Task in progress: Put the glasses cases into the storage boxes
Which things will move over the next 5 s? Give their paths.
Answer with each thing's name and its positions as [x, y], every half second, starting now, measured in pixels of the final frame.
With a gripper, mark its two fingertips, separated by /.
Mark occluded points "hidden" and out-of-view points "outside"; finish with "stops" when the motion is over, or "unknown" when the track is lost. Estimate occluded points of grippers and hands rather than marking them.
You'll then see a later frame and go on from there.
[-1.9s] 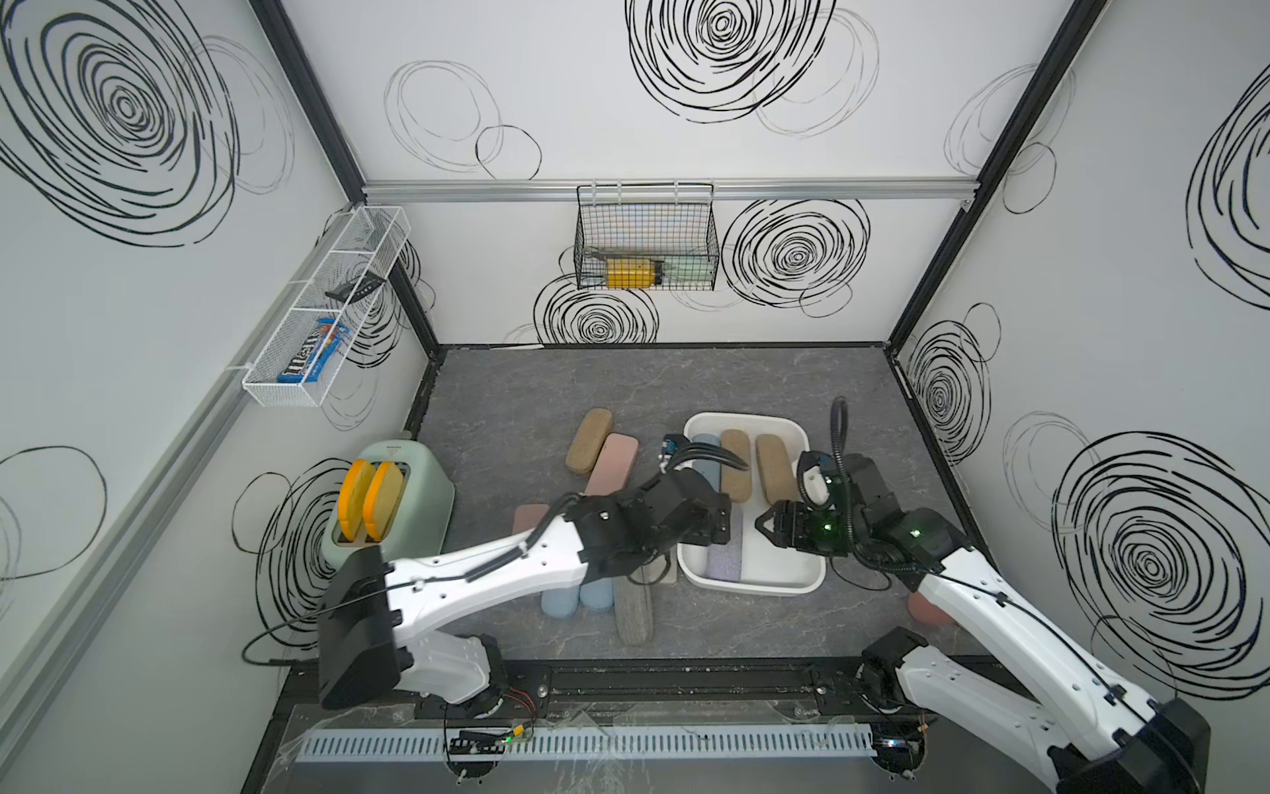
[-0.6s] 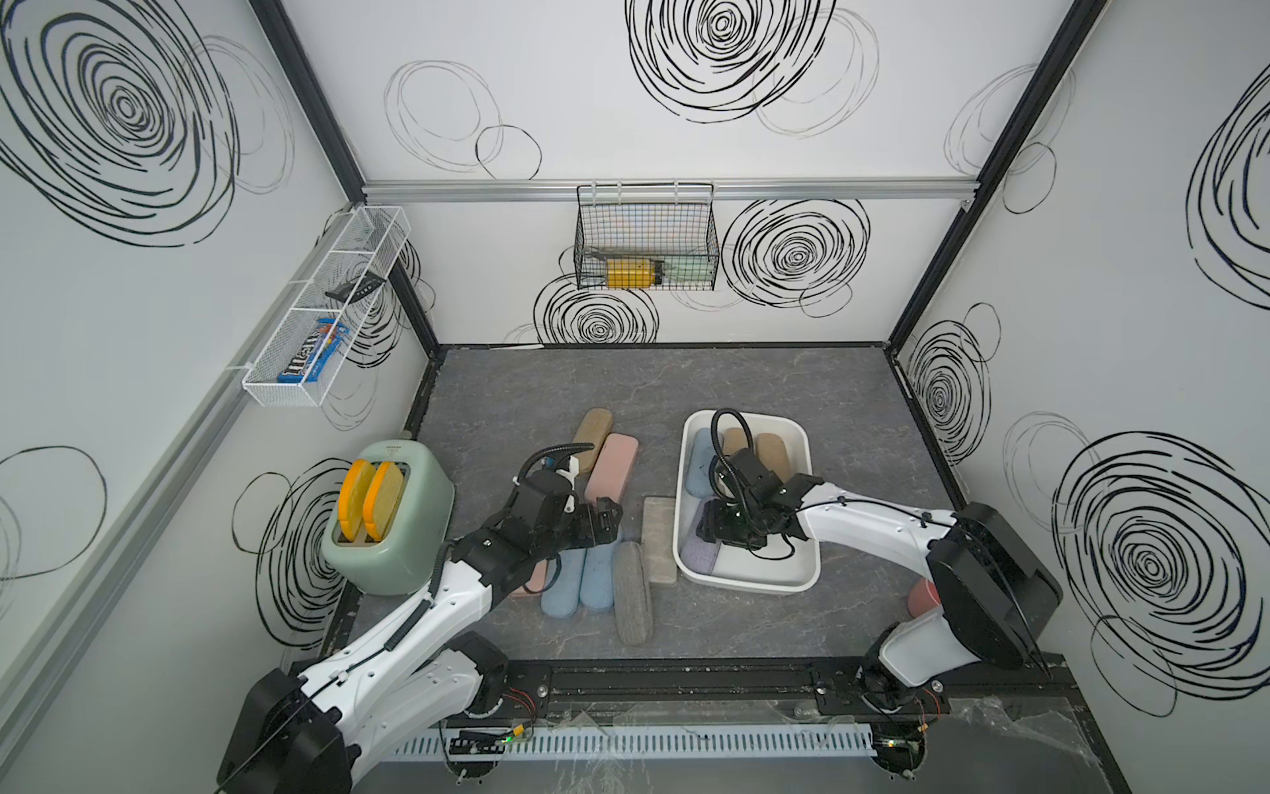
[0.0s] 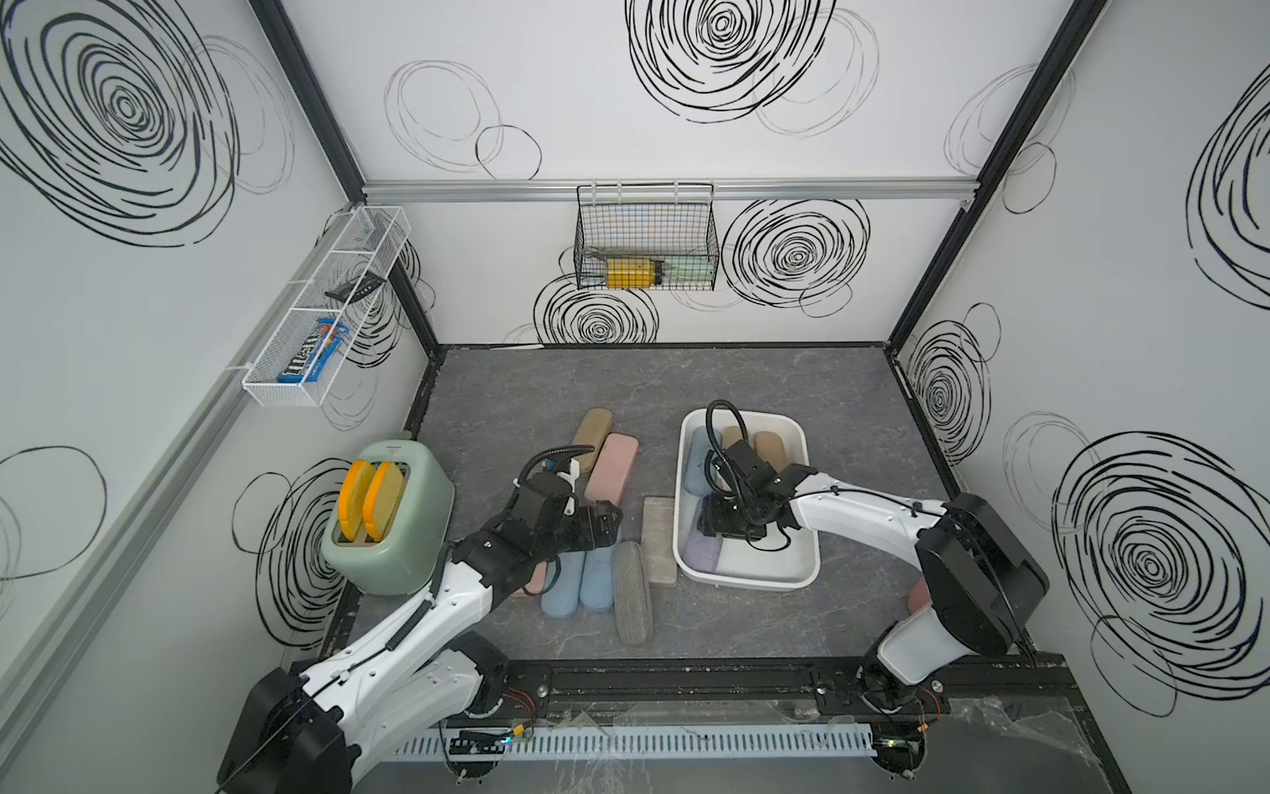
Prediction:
left gripper: [617, 506]/[615, 542] [604, 489]/[604, 522] [591, 481]/[591, 515] [566, 477]/[568, 511] [579, 481]/[580, 514] stops
right gripper: [698, 530]/[707, 500] [689, 523]/[693, 491] [652, 534]/[650, 498] [602, 595]/[594, 554] [606, 593]/[599, 552] [605, 606]/[600, 566] [601, 628]/[601, 590] [603, 635]/[603, 597] [614, 649]/[612, 609] [607, 646]/[607, 606] [618, 651]/[615, 610]

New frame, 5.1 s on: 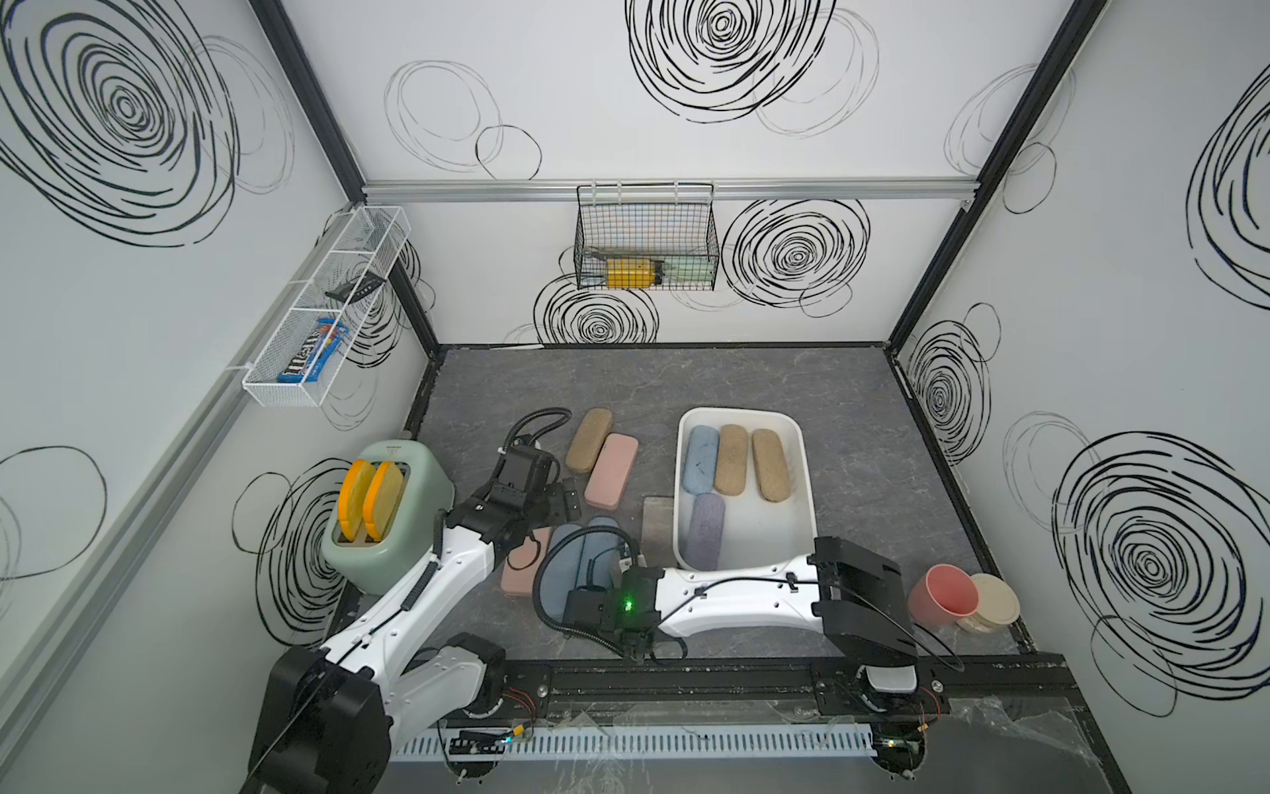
gray glasses case: [633, 601] [628, 600] [615, 593] [623, 588] [672, 569] [721, 549] [757, 534] [742, 532] stops
right gripper: [623, 653]/[619, 611] [611, 650]/[609, 609] [593, 644]/[593, 605] [601, 635]/[601, 595] [650, 605]/[650, 566] [699, 574]/[699, 536] [736, 549]/[735, 511] [722, 546]/[720, 508] [718, 546]/[716, 510] [690, 532]/[687, 495] [634, 522]/[630, 484]

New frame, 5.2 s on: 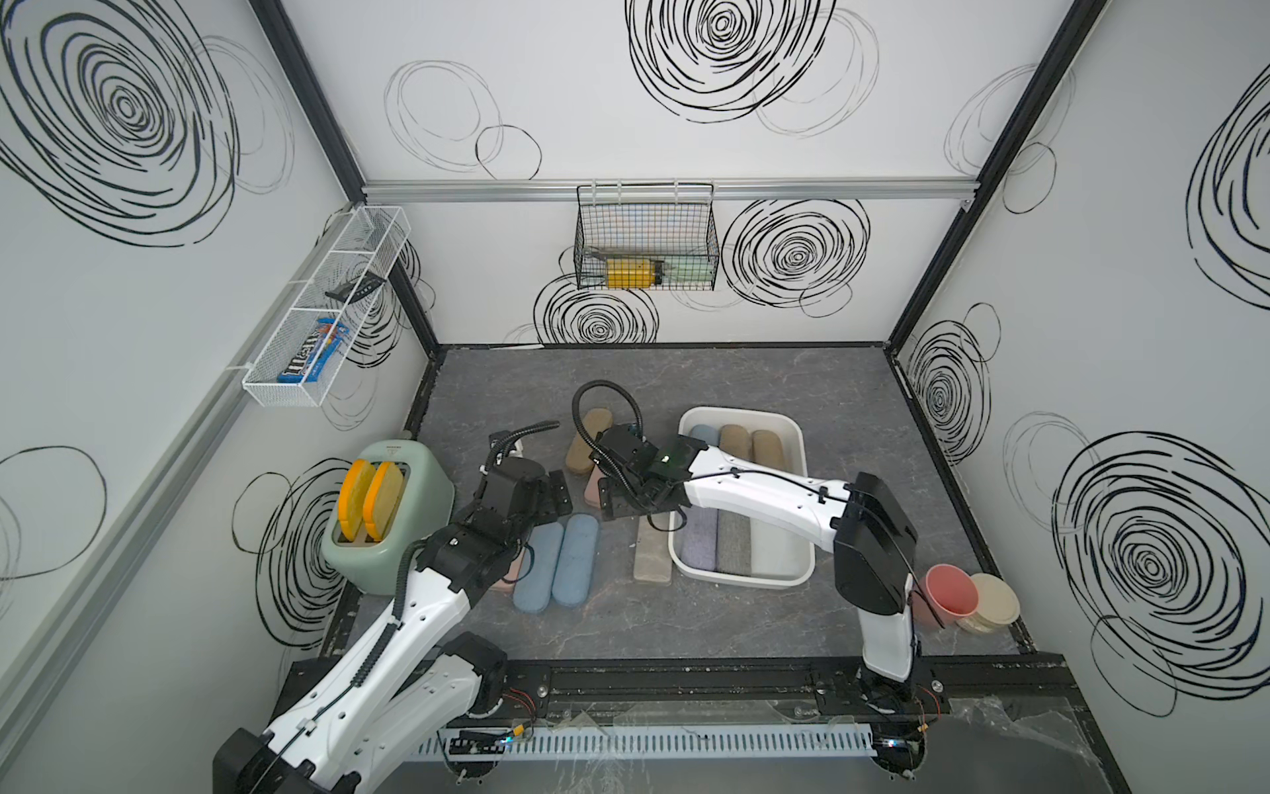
blue glasses case: [575, 560] [575, 560] [574, 561] [574, 562] [578, 561] [584, 559] [588, 557] [624, 532] [700, 522] [772, 532] [774, 537]
left gripper: [566, 476]/[569, 512] [558, 472]/[563, 508] [552, 472]/[557, 507] [546, 472]/[550, 506] [546, 472]/[550, 506] [541, 469]/[546, 503] [540, 466]/[546, 501] [551, 469]/[558, 505] [565, 474]/[571, 510] [577, 479]/[581, 517] [585, 483]/[587, 521]
right gripper: [603, 518]/[599, 480] [601, 484]/[601, 451] [577, 531]/[576, 494] [554, 578]/[552, 538] [560, 582]/[557, 542] [564, 588]/[562, 548] [566, 587]/[564, 547] [600, 569]/[596, 527] [678, 552]/[678, 511] [755, 545]/[758, 507] [756, 547]/[758, 509]

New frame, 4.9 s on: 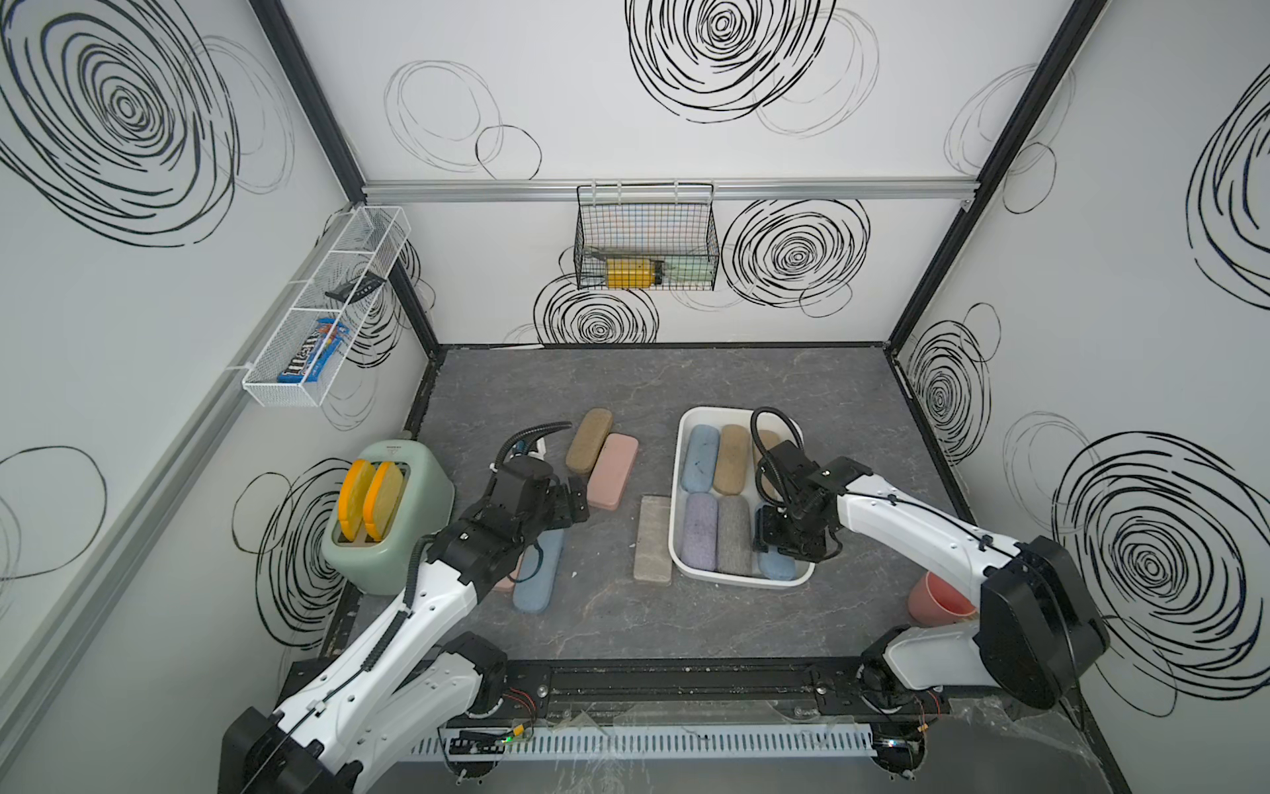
left gripper: [583, 482]/[585, 520] [590, 487]/[592, 523] [591, 488]/[593, 527] [591, 489]/[593, 529] [590, 492]/[592, 532] [578, 476]/[583, 512] [578, 432]/[585, 463] [599, 407]/[603, 437] [599, 413]/[601, 442] stops
right gripper: [756, 548]/[758, 510] [751, 540]/[752, 502] [722, 538]/[721, 501] [683, 570]/[677, 530] [696, 579]/[690, 539] [698, 567]/[694, 528] [708, 534]/[708, 497] [729, 517]/[731, 483] stops

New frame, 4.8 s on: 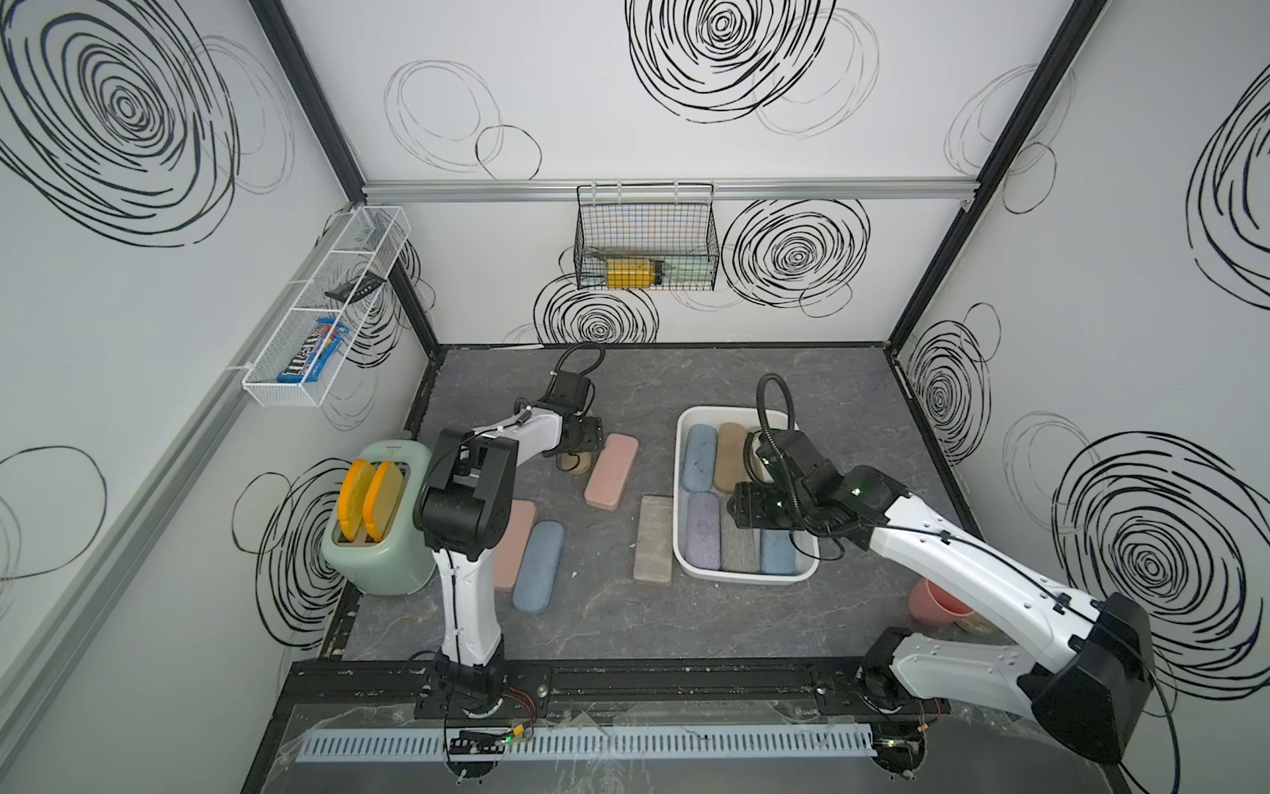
tan glasses case: [581, 443] [581, 443] [581, 443] [581, 443] [585, 441] [676, 447] [713, 460] stops
left gripper: [599, 421]/[599, 449] [599, 423]/[599, 451] [597, 417]/[597, 447] [599, 423]/[599, 453] [602, 422]/[602, 451] [692, 437]/[689, 471] [729, 452]/[725, 486] [736, 445]/[734, 476] [730, 438]/[728, 472] [725, 422]/[723, 463] [605, 449]/[606, 489]
right gripper: [732, 522]/[736, 486] [740, 524]/[746, 488] [760, 506]/[768, 476] [763, 506]/[771, 475] [764, 505]/[774, 473] [783, 493]/[796, 464] [789, 495]/[803, 467] [791, 500]/[805, 472] [791, 501]/[805, 472] [783, 499]/[797, 467] [752, 478]/[766, 447]

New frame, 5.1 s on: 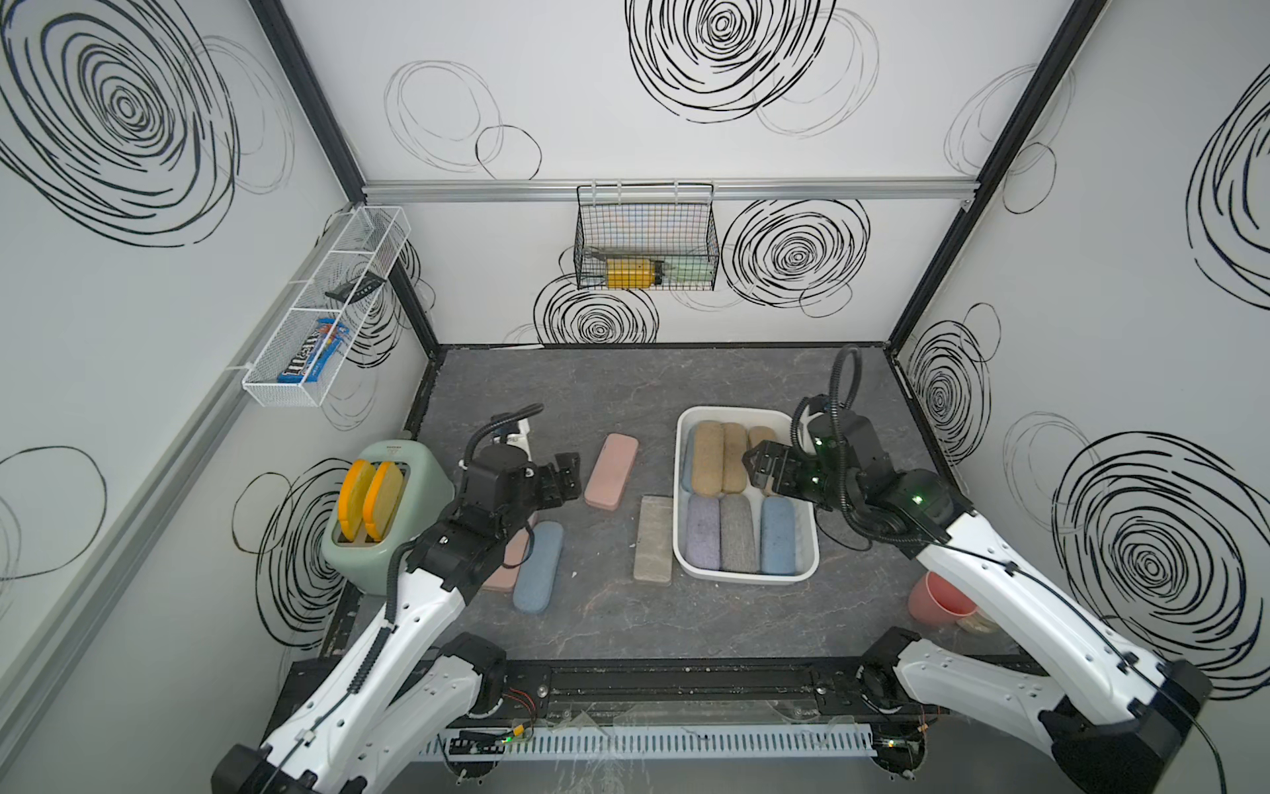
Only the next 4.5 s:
blue glasses case: [538, 566] [538, 566] [538, 566] [538, 566] [544, 562] [556, 556] [559, 554] [567, 545] [576, 531] [664, 474]
left gripper: [575, 457]/[577, 496] [552, 457]/[560, 488] [516, 461]/[530, 490] [518, 462]/[532, 490] [519, 462]/[533, 490] [522, 461]/[534, 488] [524, 461]/[536, 488] [524, 461]/[536, 489] [527, 462]/[537, 492] [547, 463]/[558, 495]
right gripper: [744, 472]/[758, 443] [609, 568]/[599, 526] [556, 605]/[544, 566] [529, 599]/[519, 561] [532, 595]/[522, 557] [541, 589]/[533, 549] [539, 592]/[530, 553] [552, 585]/[542, 547] [562, 572]/[552, 533] [647, 514]/[641, 474]

